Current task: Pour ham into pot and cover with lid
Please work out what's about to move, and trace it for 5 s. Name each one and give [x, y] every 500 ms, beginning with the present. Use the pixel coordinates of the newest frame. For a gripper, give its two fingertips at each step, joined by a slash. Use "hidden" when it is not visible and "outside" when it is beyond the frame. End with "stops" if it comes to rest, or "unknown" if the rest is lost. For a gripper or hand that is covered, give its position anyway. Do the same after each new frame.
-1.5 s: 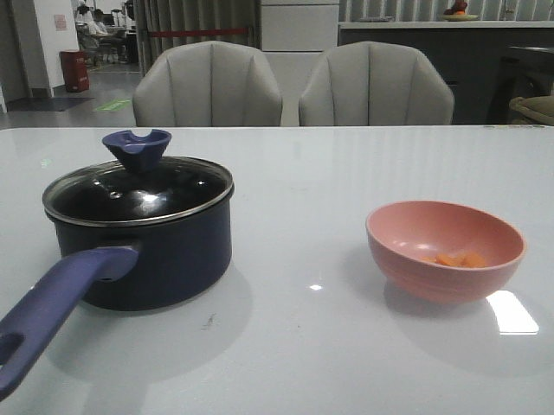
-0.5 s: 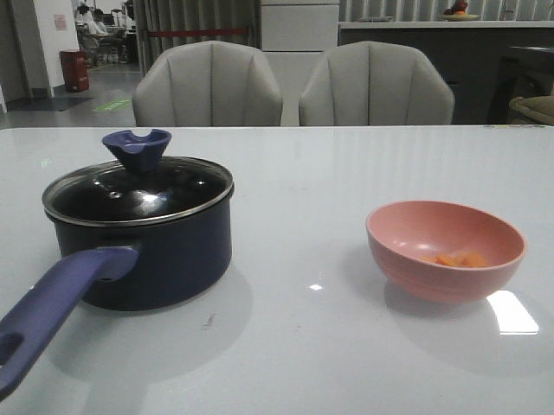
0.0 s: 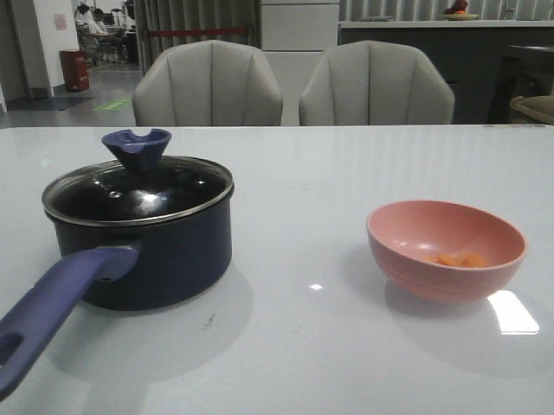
left gripper: outside outside outside outside outside [0, 38]/[86, 41] [60, 88]/[153, 93] [88, 111]/[185, 115] [92, 144]/[188, 151] [95, 157]/[190, 165] [100, 162]/[184, 165]

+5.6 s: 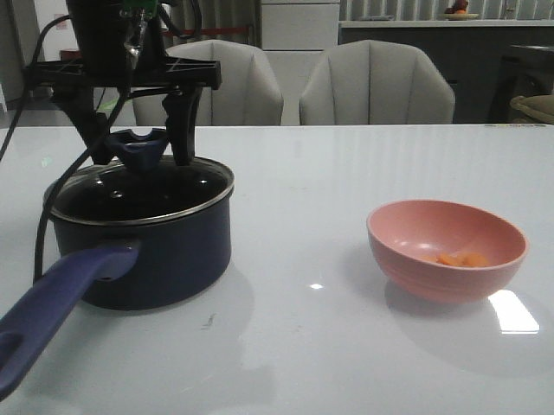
glass pot lid with blue knob: [139, 183] [92, 132] [44, 106] [2, 191] [6, 254] [10, 257] [15, 258] stops
left gripper: [103, 163]/[183, 164] [48, 109]/[133, 110] [3, 66]/[92, 66] outside outside outside [0, 163]/[2, 162] outside outside outside outside

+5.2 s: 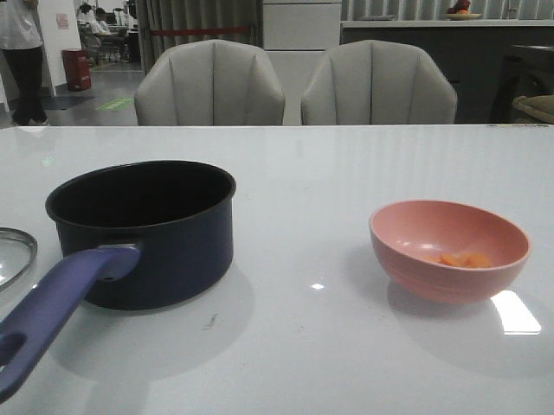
pink bowl: [447, 251] [447, 251] [447, 251] [447, 251] [447, 251] [447, 251] [422, 158] [265, 79] [166, 53] [121, 70] [103, 81]
orange ham slices: [457, 261] [457, 261] [457, 261] [457, 261] [457, 261] [457, 261] [426, 172] [274, 101] [184, 95] [148, 139] hidden
right gripper: outside outside outside [502, 188]/[552, 194] [464, 219]/[520, 224] [467, 248]/[516, 250] [457, 167]/[488, 169] [313, 77]/[340, 79] [213, 61]/[238, 62] [154, 107]/[177, 106] [131, 128]/[153, 125]

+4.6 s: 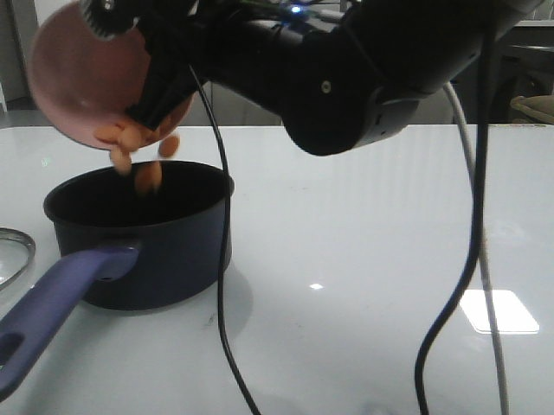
pink bowl: [109, 74] [100, 83] [121, 45] [269, 112] [418, 181] [481, 234] [483, 247] stops
right gripper: [138, 119]/[161, 118] [128, 131]/[151, 128] [181, 24]/[207, 21] [320, 99]/[348, 98] [460, 177]/[489, 179] [518, 219]/[549, 222] [518, 148]/[552, 151] outside outside outside outside

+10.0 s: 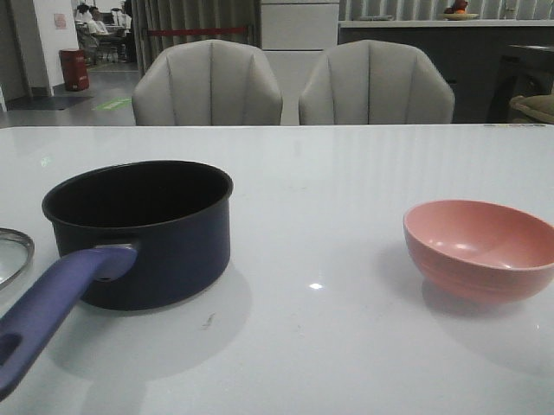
glass pot lid with blue knob: [15, 258] [15, 258] [15, 216] [21, 161] [71, 130] [126, 156] [135, 182] stops
left gripper: outside outside outside outside [34, 93]/[79, 101] [87, 117]/[159, 127] [99, 146]/[168, 157] [101, 143]/[170, 155] [100, 103]/[170, 114] outside outside

